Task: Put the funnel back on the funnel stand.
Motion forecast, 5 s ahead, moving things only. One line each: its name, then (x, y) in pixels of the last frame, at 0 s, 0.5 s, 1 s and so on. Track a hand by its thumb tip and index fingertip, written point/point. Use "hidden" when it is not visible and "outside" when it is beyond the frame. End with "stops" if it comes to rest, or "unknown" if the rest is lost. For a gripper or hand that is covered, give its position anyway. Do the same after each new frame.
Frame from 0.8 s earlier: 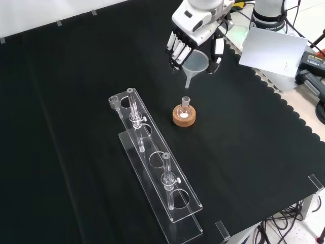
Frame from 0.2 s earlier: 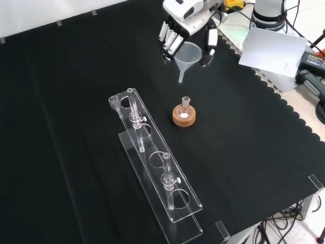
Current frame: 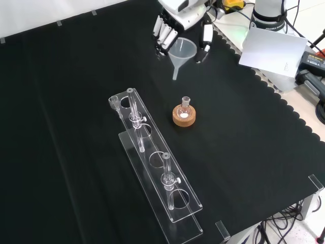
translucent plastic funnel: (181, 54) (166, 52) (153, 54) (139, 65) (131, 74) (126, 80) (125, 85) (124, 90) (124, 93) (125, 95) (125, 96)
white five-fingered robot hand: (197, 62)/(162, 58) (184, 59)/(146, 55) (171, 62)/(132, 58) (158, 72)/(119, 70) (149, 81)/(110, 80) (144, 86)/(106, 87) (143, 91)/(104, 92) (141, 95)/(103, 98) (148, 88)/(106, 90) (156, 78)/(110, 79) (161, 72)/(112, 72)

